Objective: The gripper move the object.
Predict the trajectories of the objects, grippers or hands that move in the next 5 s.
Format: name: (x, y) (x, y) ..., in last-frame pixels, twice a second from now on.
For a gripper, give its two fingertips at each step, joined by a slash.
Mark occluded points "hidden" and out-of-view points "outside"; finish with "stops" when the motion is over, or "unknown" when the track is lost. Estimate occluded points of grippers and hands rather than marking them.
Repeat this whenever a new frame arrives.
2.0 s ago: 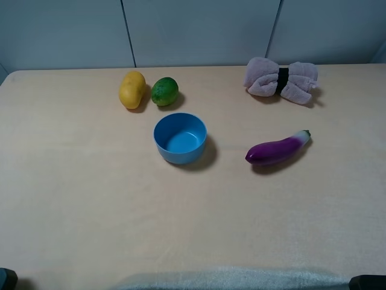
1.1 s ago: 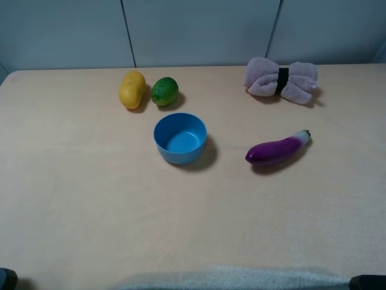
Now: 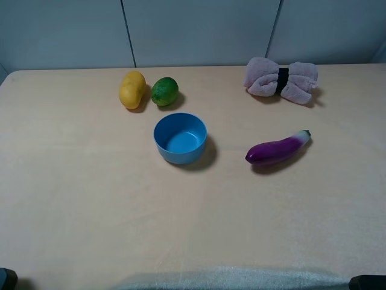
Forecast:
black robot gripper: outside (366, 82)/(383, 76) (294, 98)/(324, 89) (223, 115)/(265, 101) (188, 124)/(227, 108) (176, 135)/(212, 117) (177, 144)/(212, 124) (180, 149)/(214, 130) (188, 151)/(211, 136) (196, 146)/(203, 141) (197, 143)/(201, 141)

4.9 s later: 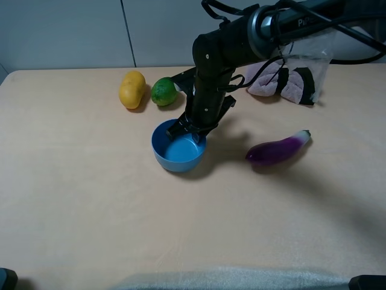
blue plastic bowl: (179, 145) (176, 136) (160, 91) (147, 54) (125, 68) (119, 91) (117, 110) (123, 115) (129, 119) (134, 123) (134, 123)
black robot gripper: (197, 144)/(201, 141) (195, 135)/(198, 132) (181, 92)/(185, 90) (170, 54)/(174, 52) (148, 67)/(152, 65) (141, 89)/(146, 87) (138, 107)/(142, 104) (143, 111)/(147, 109) (148, 116)/(152, 113) (152, 120)/(158, 116) (149, 123)/(164, 112)

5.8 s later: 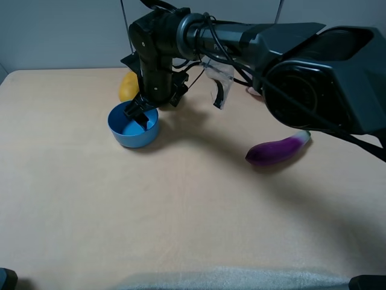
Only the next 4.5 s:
black robot gripper: (145, 129)/(176, 107) (153, 69)/(194, 51) (179, 7)/(222, 0) outside outside outside outside outside outside outside

